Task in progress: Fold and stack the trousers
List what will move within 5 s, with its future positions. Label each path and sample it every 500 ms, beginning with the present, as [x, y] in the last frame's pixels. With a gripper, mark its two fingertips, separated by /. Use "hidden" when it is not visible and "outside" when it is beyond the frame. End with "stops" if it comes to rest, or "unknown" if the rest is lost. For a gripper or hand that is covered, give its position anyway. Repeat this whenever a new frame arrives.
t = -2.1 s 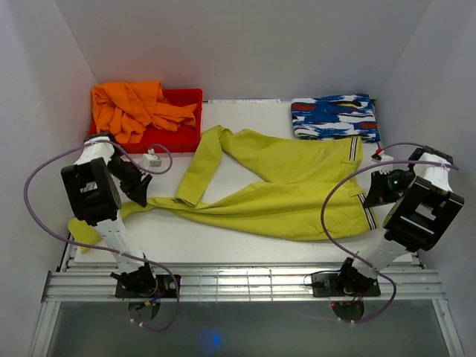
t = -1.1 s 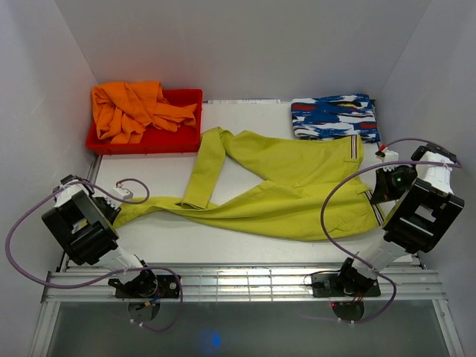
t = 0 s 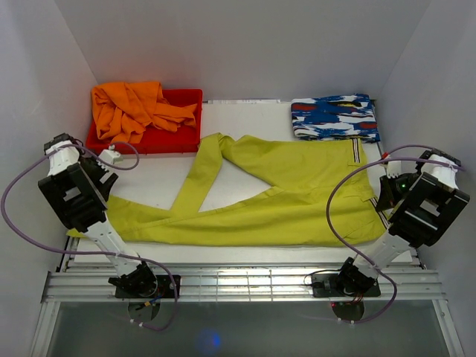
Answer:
robot's left gripper: [95, 188]/[107, 200] [102, 213]/[113, 228] [112, 229]/[116, 235] [93, 229]/[93, 229] [103, 198]/[103, 198] [102, 176]/[117, 190] [103, 221]/[118, 236] [107, 195]/[107, 195] [119, 226]/[119, 226] [101, 202]/[101, 203] [106, 196]/[116, 211]

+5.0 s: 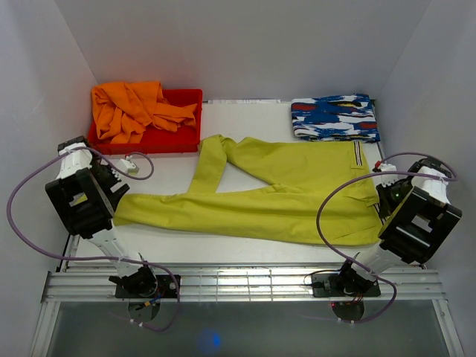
yellow-green trousers: [269, 197] [266, 199] [261, 205] [258, 206] [258, 206] [257, 206] [256, 207] [264, 214] stops
robot's left gripper: [106, 196]/[115, 211] [113, 206]/[125, 219] [93, 221]/[103, 237] [163, 164]/[175, 181] [192, 174]/[205, 183] [181, 163]/[181, 163] [136, 160]/[136, 160] [136, 169]/[153, 180] [119, 168]/[137, 177] [138, 195]/[155, 200] [147, 194]/[165, 201]
robot's right gripper: [381, 216]/[381, 216] [381, 218]/[381, 218] [379, 229]/[383, 227] [376, 187]/[387, 182] [346, 187]/[354, 185] [352, 191]/[359, 188] [361, 192]/[368, 189] [363, 200]/[370, 196] [314, 182]/[320, 174] [260, 172]/[263, 163] [241, 178]/[243, 169]

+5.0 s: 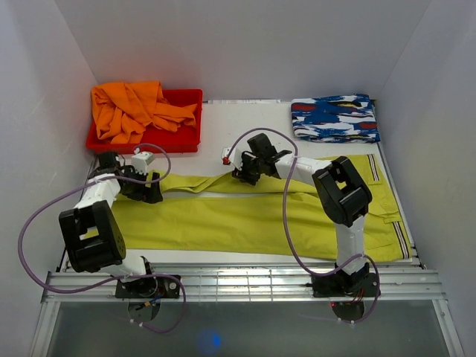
robot's left gripper: [144, 193]/[162, 199] [146, 188]/[165, 195] [146, 188]/[165, 195] [139, 174]/[154, 180] [147, 177]/[152, 179] [148, 187]/[154, 189] [140, 180]/[147, 182] [129, 183]/[145, 186] [127, 182]/[143, 189] [127, 184]/[137, 195] [131, 189]/[131, 189]
robot's right gripper: [241, 180]/[244, 170] [239, 173]/[241, 164] [235, 169]/[235, 169] [245, 160]/[245, 160] [243, 181]/[245, 161] [232, 165]/[233, 154] [234, 168]/[234, 168] [240, 167]/[240, 167] [265, 201]/[265, 201] [265, 200]/[265, 200] [265, 195]/[265, 195]

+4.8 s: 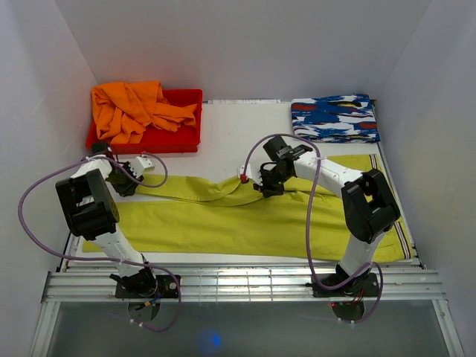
robot's left gripper: [130, 188]/[134, 194] [129, 189]/[129, 189] [122, 187]/[122, 187] [121, 189]/[128, 185] [110, 179]/[119, 184] [125, 202]/[131, 210] [132, 201]/[132, 201] [130, 198]/[130, 198] [122, 176]/[122, 176] [124, 177]/[124, 177] [104, 158]/[104, 158]
robot's right gripper: [265, 196]/[265, 196] [266, 194]/[266, 194] [266, 194]/[266, 194] [269, 199]/[269, 199] [268, 197]/[268, 197] [267, 196]/[267, 196] [267, 197]/[267, 197] [267, 194]/[267, 194] [263, 188]/[263, 188] [266, 187]/[266, 187] [264, 168]/[264, 168]

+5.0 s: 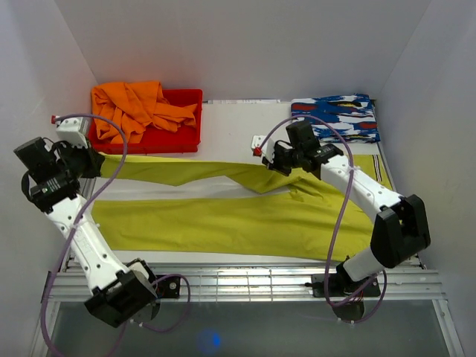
yellow-green trousers: [257, 210] [257, 214] [258, 219] [258, 222] [254, 221] [255, 216] stops
robot's left gripper: [103, 157]/[103, 157] [120, 181]/[120, 181] [110, 168]/[110, 168] [85, 160]/[85, 160] [100, 170]/[100, 170] [93, 162]/[93, 162] [100, 163]/[100, 163] [100, 157]/[100, 157] [97, 154]/[97, 154] [96, 150]/[96, 150] [96, 150]/[96, 150]
robot's right gripper: [266, 168]/[266, 168] [265, 195]/[265, 195] [269, 202]/[269, 202] [253, 192]/[253, 192] [268, 195]/[268, 195] [238, 150]/[239, 148] [289, 153]/[296, 140] [316, 161]/[323, 149] [324, 160]/[324, 159] [329, 166]/[337, 151] [327, 166]/[332, 157]

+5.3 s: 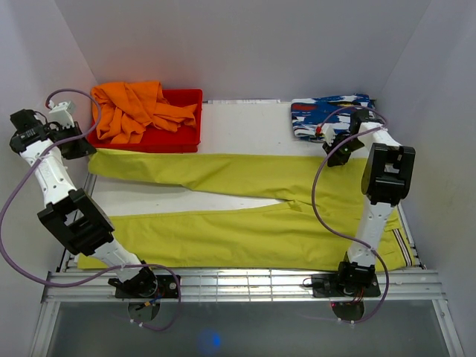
yellow-green trousers: [254, 213] [258, 220] [262, 227] [255, 224] [249, 220] [256, 215] [254, 214] [256, 215] [256, 214] [251, 213] [251, 213]
robot's left gripper: [95, 150]/[95, 150] [76, 141]/[76, 141] [97, 207]/[97, 207] [70, 179]/[70, 179] [68, 179]/[68, 179] [87, 183]/[87, 183] [81, 176]/[81, 176] [86, 182]/[86, 181] [87, 166]/[109, 163] [121, 184]/[133, 183] [138, 188]/[138, 188]
robot's right gripper: [329, 166]/[329, 165] [351, 153]/[351, 153] [360, 178]/[360, 178] [368, 179]/[368, 179] [371, 179]/[371, 179] [339, 154]/[339, 153] [346, 157]/[346, 157] [347, 170]/[348, 169] [328, 157]/[328, 156] [328, 155]/[340, 141] [333, 198]/[336, 195]

